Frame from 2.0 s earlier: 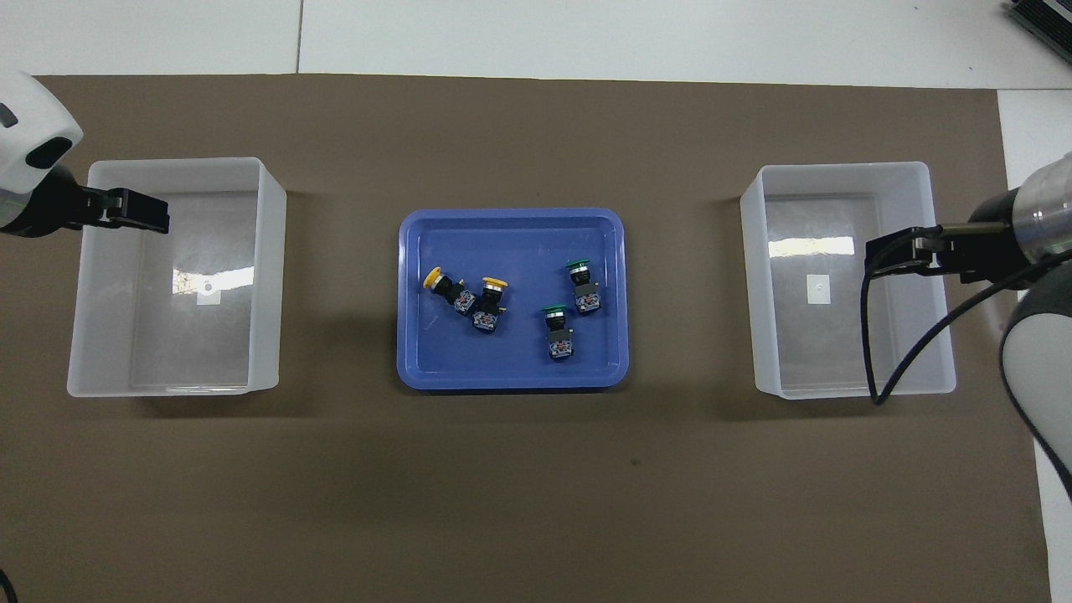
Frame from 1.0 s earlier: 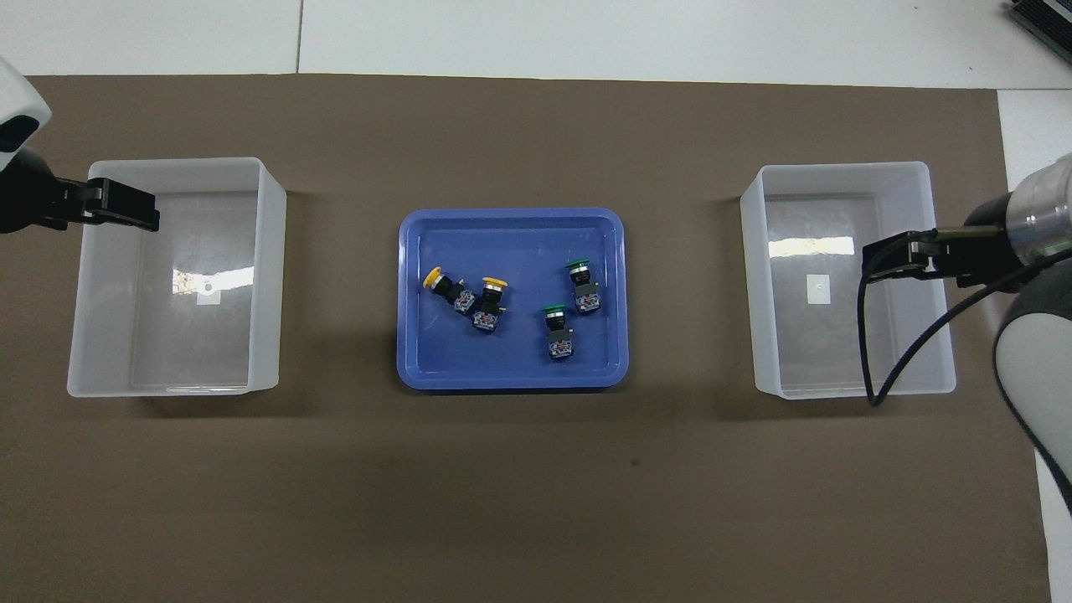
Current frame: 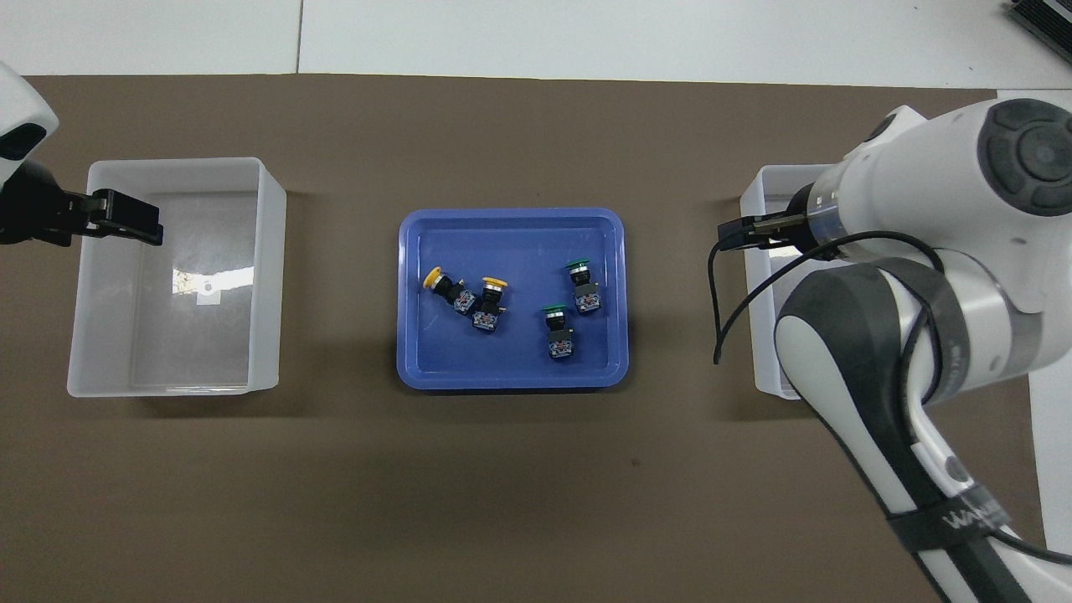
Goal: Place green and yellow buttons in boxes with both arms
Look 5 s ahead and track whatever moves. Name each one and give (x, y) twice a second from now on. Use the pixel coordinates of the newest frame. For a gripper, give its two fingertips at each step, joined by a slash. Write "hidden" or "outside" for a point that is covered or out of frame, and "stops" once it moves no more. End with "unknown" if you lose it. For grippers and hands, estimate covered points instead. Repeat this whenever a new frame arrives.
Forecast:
green push button: (583, 286) (583, 286) (583, 286) (583, 286) hidden hidden (626, 250) (739, 233) (816, 234) (842, 237) (847, 242)
robot's left gripper: (152, 234)/(65, 235) (152, 234)/(65, 235) (154, 234)/(67, 235) (197, 238)/(112, 238) (224, 234)/(141, 239) (260, 226)/(181, 233) (305, 228)/(231, 236) (338, 228)/(267, 242) (380, 243)/(314, 260) (423, 253)/(364, 279) (455, 265)/(407, 305)
robot's right gripper: (801, 233)/(728, 240) (694, 249)/(629, 261) (646, 256)/(585, 267) (613, 270)/(556, 282) (609, 272)/(555, 284) (594, 279)/(569, 285) (614, 259)/(589, 262) (765, 222)/(737, 223) (836, 231)/(809, 233) (854, 234)/(829, 234) (859, 241)/(834, 240)

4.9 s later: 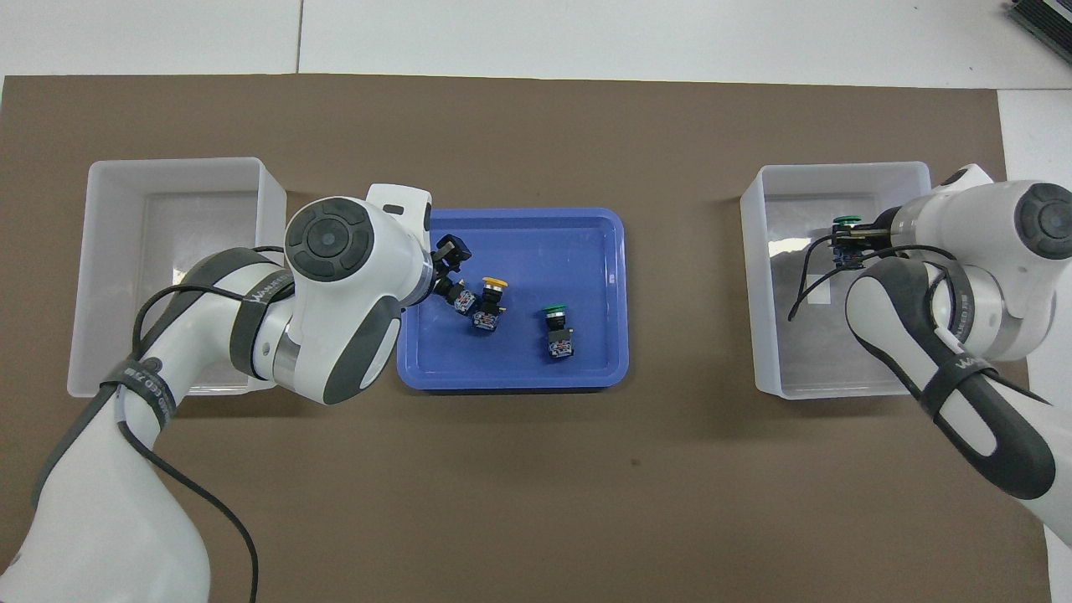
green push button: (558, 332) (558, 332) (558, 332) (558, 332) (558, 332) (558, 332) (558, 332) (558, 332) (560, 328) (598, 307) (718, 263)
yellow push button: (449, 290) (449, 290) (449, 290) (449, 290) (438, 279) (373, 234) (270, 206) (193, 213) (198, 235) (218, 249) (226, 253)
robot's left gripper: (451, 264)/(401, 301) (463, 268)/(424, 312) (465, 275)/(433, 313) (459, 283)/(441, 304) (454, 271)/(435, 291) (413, 227)/(390, 246) (278, 195)/(249, 210) (190, 210)/(158, 216) (230, 246)/(201, 250) (234, 249)/(205, 252) (239, 242)/(179, 246)
robot's right gripper: (859, 241)/(834, 240) (865, 238)/(829, 237) (884, 218)/(820, 218) (876, 244)/(803, 246) (841, 259)/(769, 258) (731, 282)/(662, 287) (629, 289)/(567, 299) (578, 322)/(521, 332) (580, 331)/(544, 337) (596, 308)/(569, 310) (737, 264)/(707, 263)

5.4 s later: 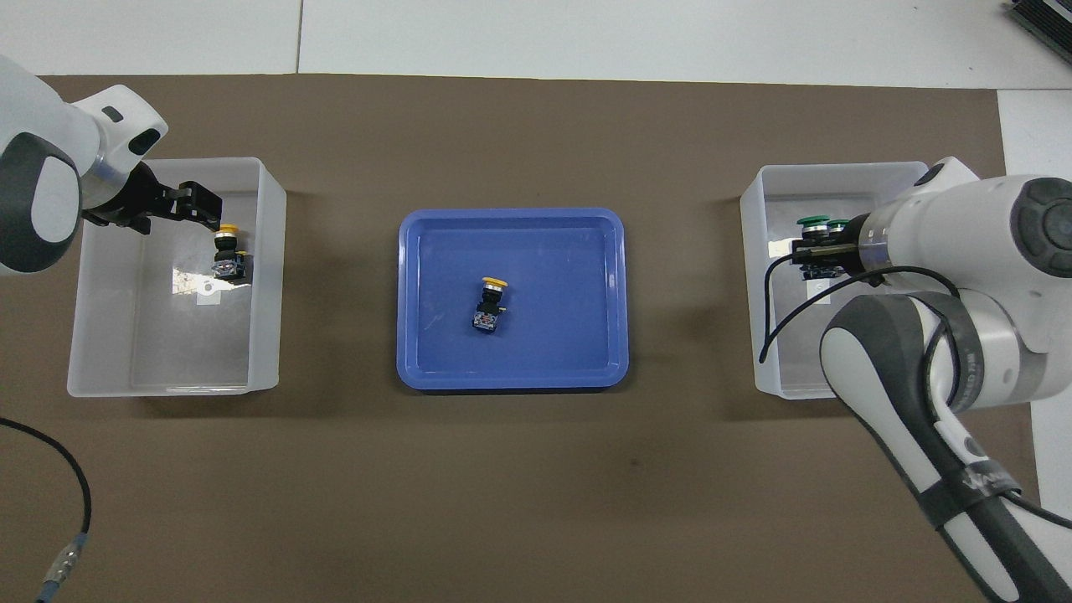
yellow push button: (489, 305) (489, 305) (489, 305) (489, 305) (489, 305) (489, 305) (489, 305) (471, 279) (413, 237) (239, 195) (149, 220)
robot's left gripper: (212, 221)/(146, 225) (307, 218)/(246, 228) (429, 230)/(372, 238) (476, 256)/(418, 253) (507, 287)/(453, 277) (512, 303)/(463, 290) (501, 305)/(475, 298) (493, 294)/(468, 289) (427, 220)/(399, 220) (248, 188)/(220, 194) (146, 214)/(117, 216)
robot's right gripper: (829, 254)/(799, 255) (833, 260)/(806, 260) (820, 257)/(791, 257) (846, 250)/(787, 250) (878, 243)/(807, 243) (949, 247)/(865, 247) (959, 270)/(874, 268) stops

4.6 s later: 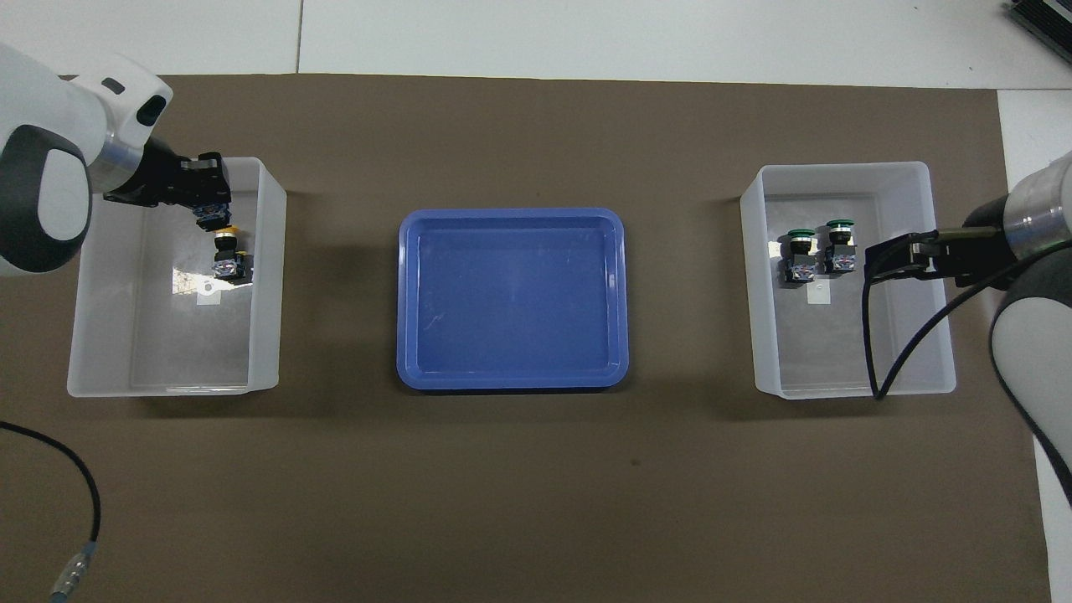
yellow push button: (211, 199) (127, 227) (148, 259) (165, 275) stops
robot's left gripper: (215, 194)/(186, 200) (136, 225)/(108, 226) (167, 268)/(141, 268) (171, 262)/(116, 262) (137, 232)/(73, 228) (171, 229)/(101, 224) (223, 229)/(148, 223) (206, 219)/(117, 215) (180, 203)/(90, 200) (177, 204)/(89, 202) (173, 209)/(85, 207)

